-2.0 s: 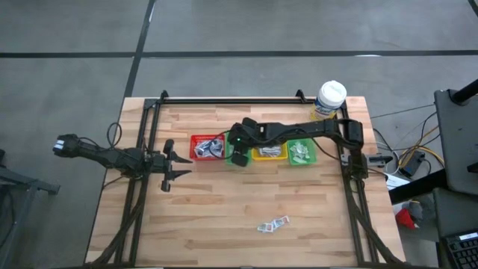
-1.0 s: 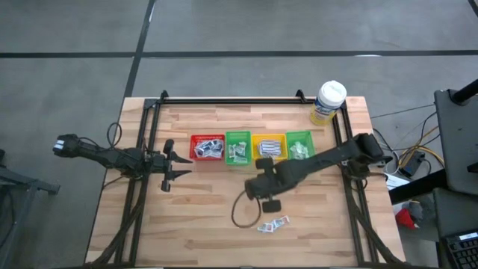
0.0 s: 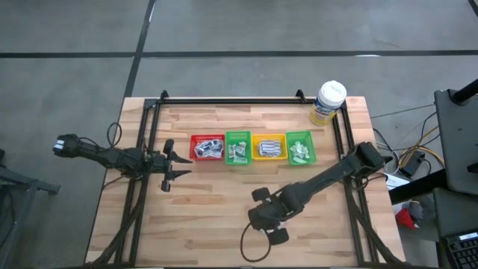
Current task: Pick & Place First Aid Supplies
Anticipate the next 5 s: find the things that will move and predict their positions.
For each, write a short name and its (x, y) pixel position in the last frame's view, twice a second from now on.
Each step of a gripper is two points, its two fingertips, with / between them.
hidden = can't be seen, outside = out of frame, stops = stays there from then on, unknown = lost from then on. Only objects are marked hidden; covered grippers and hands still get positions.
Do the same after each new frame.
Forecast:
robot's right gripper: (262, 224)/(261, 220) (263, 228)/(260, 222) (263, 228)/(260, 223) (263, 228)/(261, 224) (263, 227)/(261, 225) (261, 227)/(261, 226) (258, 225)/(258, 225) (240, 197)/(240, 197) (235, 167)/(235, 167) (237, 139)/(237, 139) (234, 136)/(234, 136)

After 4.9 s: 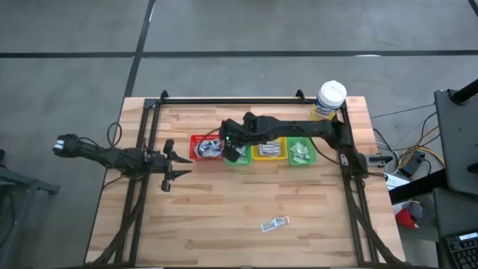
robot's right gripper: (235, 136)/(235, 136) (234, 135)/(234, 135) (236, 139)/(236, 139) (240, 143)/(240, 143) (242, 144)/(242, 144) (240, 144)/(241, 143) (244, 155)/(245, 152) (260, 183)/(260, 181) (277, 210)/(277, 207) (292, 215)/(292, 213) (287, 224)/(286, 220)

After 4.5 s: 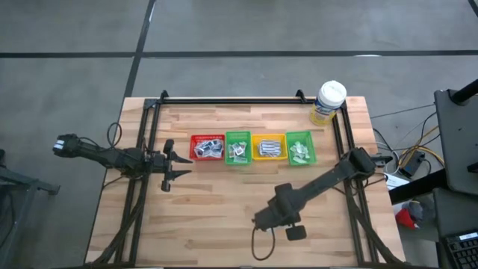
small white first aid packet: hidden hidden hidden hidden hidden hidden hidden hidden (253, 202) (246, 176) hidden
robot's right gripper: (292, 215)/(292, 213) (287, 224)/(286, 220) (289, 230)/(288, 224) (286, 228)/(285, 223) (287, 227)/(286, 223) (286, 223)/(286, 221) (286, 221)/(286, 221) (280, 223)/(280, 222) (256, 200)/(256, 200) (251, 174)/(251, 174) (245, 151)/(245, 151)

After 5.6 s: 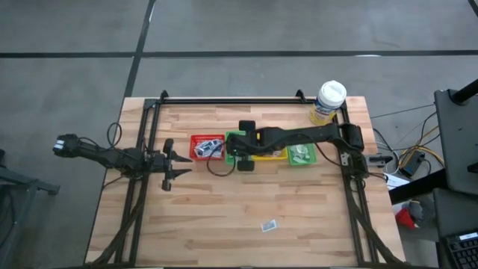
robot's right gripper: (239, 144)/(239, 144) (239, 146)/(239, 146) (240, 148)/(240, 148) (241, 149)/(241, 149) (241, 153)/(241, 153) (241, 154)/(241, 154) (242, 156)/(242, 152) (248, 168)/(247, 164) (259, 202)/(257, 198) (275, 220)/(273, 216) (285, 219)/(284, 215)

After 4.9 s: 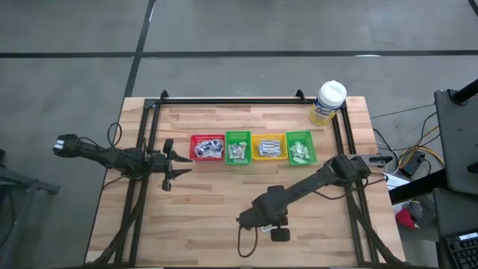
robot's right gripper: (283, 219)/(283, 214) (289, 221)/(289, 218) (279, 222)/(281, 219) (277, 224)/(280, 222) (274, 225)/(277, 223) (275, 225)/(278, 224) (275, 224)/(278, 223) (274, 223)/(276, 222) (277, 220)/(280, 219) (273, 224)/(275, 223) (275, 218)/(277, 216)

